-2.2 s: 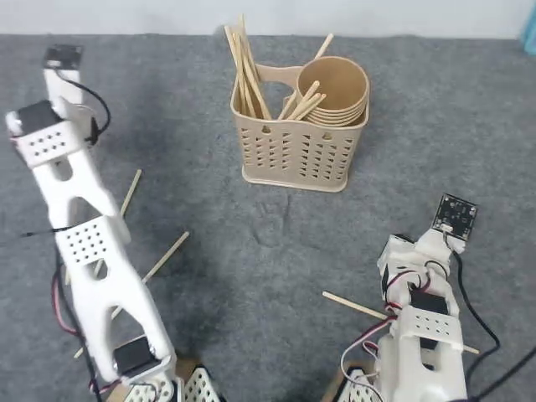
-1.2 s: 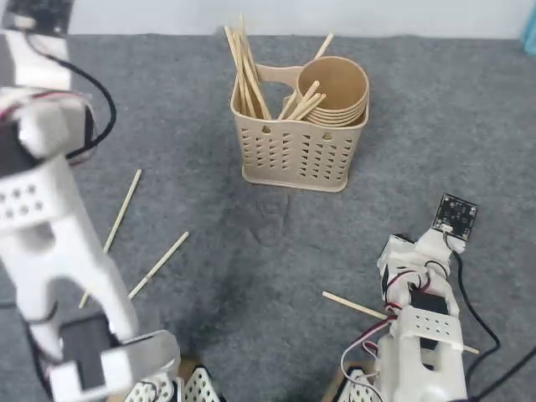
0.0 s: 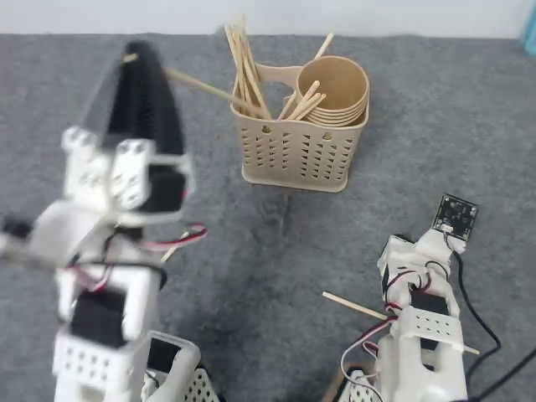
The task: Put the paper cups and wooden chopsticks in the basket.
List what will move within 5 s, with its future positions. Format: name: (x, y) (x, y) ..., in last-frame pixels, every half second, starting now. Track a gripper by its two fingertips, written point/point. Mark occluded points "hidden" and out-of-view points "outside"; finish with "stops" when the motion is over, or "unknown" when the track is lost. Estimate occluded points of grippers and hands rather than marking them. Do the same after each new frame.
wooden chopstick: (194, 85) (250, 87) (247, 76) (244, 66) (243, 65) (245, 116) stops
left gripper: (129, 44)/(144, 43) (212, 17)/(222, 17) (212, 11)/(222, 11) (211, 5)/(223, 5) (211, 0)/(228, 0) (173, 65)/(212, 57) (88, 165)/(127, 157) (94, 173)/(129, 170) (100, 181)/(131, 183) (110, 180)/(138, 184) (120, 185)/(132, 188)

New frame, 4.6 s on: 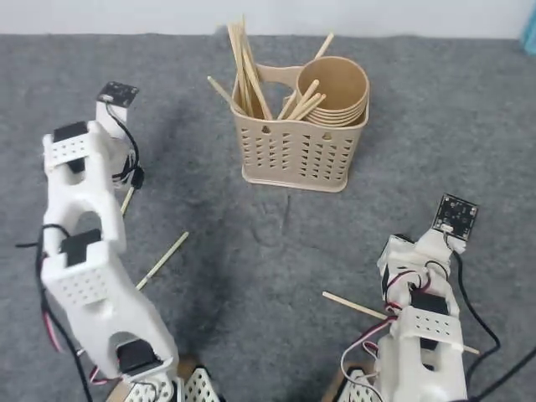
wooden chopstick: (111, 239) (103, 245) (95, 255) (94, 243) (101, 191) (110, 129) hidden (206, 8) (255, 53) (260, 100) (266, 118)
left gripper: (113, 178)/(140, 183) (122, 187)/(131, 189) (120, 202)/(128, 204) (109, 186)/(118, 188) (99, 133)/(110, 134) (90, 72)/(101, 71) (77, 0)/(92, 0) (159, 0)/(176, 0) (230, 5)/(244, 5) (246, 41)/(260, 41) (196, 61)/(238, 62)

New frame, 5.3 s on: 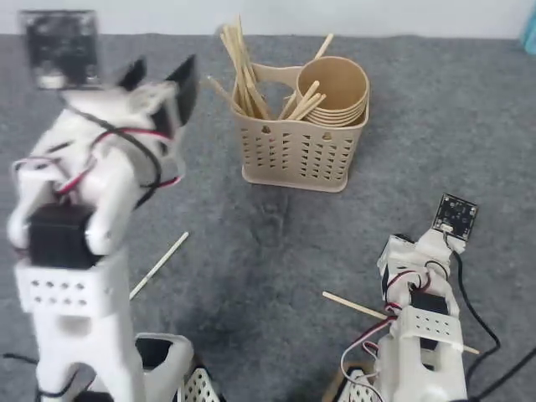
wooden chopstick: (131, 295) (131, 295) (131, 295) (131, 295) (131, 295) (131, 295) (129, 293) (134, 301) hidden hidden (109, 248)
left gripper: (143, 57)/(194, 54) (109, 214)/(155, 218) (147, 255)/(179, 266) (157, 246)/(188, 254) (164, 242)/(195, 250) (166, 243)/(192, 252) (167, 241)/(184, 250) (165, 254)/(173, 258) (142, 249)/(151, 253) (115, 221)/(124, 222) (87, 193)/(97, 190)

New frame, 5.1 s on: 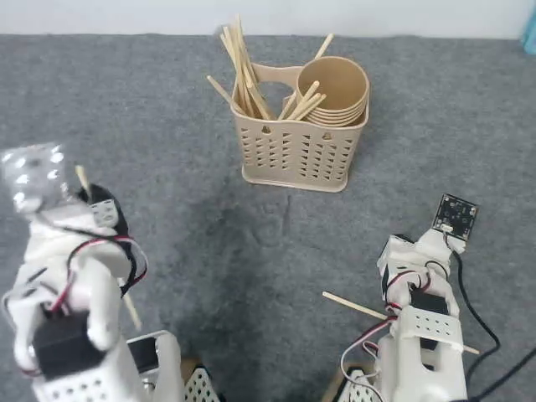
wooden chopstick: (109, 248) (136, 169) (164, 90) (205, 71) (255, 92) (258, 101) (260, 106) stops
left gripper: (81, 188)/(92, 184) (95, 122)/(108, 119) (109, 56)/(124, 54) (159, 32)/(173, 31) (234, 35)/(245, 34) (198, 52)/(226, 50) (171, 87)/(204, 84) (159, 147)/(179, 145) (147, 207)/(154, 206) (167, 222)/(174, 221) (178, 229)/(185, 230)
right gripper: (393, 235)/(399, 234) (393, 235)/(399, 234) (393, 235)/(399, 234) (393, 235)/(399, 234) (393, 235)/(399, 234) (393, 235)/(399, 234) (393, 237)/(400, 236) (393, 242)/(400, 241) (394, 247)/(400, 246) (390, 243)/(397, 241) (362, 249)/(370, 246)

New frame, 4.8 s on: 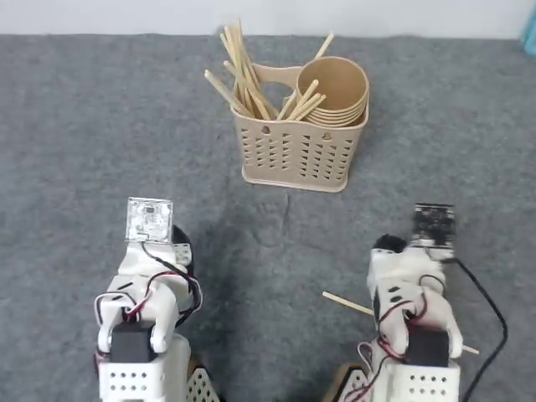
wooden chopstick: (401, 322) (401, 322) hidden (401, 322) (392, 333) (372, 315) (351, 275) (324, 194) (289, 99) (266, 76) (262, 101)
left gripper: (169, 225)/(176, 225) (192, 235)/(198, 236) (192, 235)/(198, 236) (192, 235)/(198, 236) (192, 235)/(198, 236) (192, 235)/(198, 236) (192, 235)/(198, 236) (192, 235)/(198, 236) (192, 239)/(198, 240) (192, 243)/(198, 244) (192, 249)/(198, 250)
right gripper: (380, 237)/(388, 234) (334, 268)/(343, 262) (329, 291)/(342, 276) (330, 304)/(343, 287) (331, 302)/(339, 293) (332, 271)/(339, 266) (337, 224)/(345, 220) (344, 148)/(356, 145) (319, 50)/(331, 49) (281, 22)/(291, 21) (265, 57)/(279, 53)

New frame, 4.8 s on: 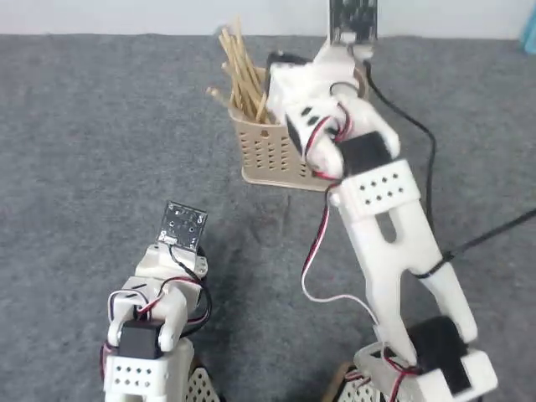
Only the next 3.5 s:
left gripper: (192, 245)/(198, 245) (192, 256)/(198, 258) stops
right gripper: (270, 55)/(279, 52) (259, 59)/(278, 54) (262, 52)/(282, 48) (307, 109)/(315, 106) (361, 193)/(369, 191) (402, 215)/(409, 213) (373, 262)/(380, 259) (372, 279)/(379, 278)

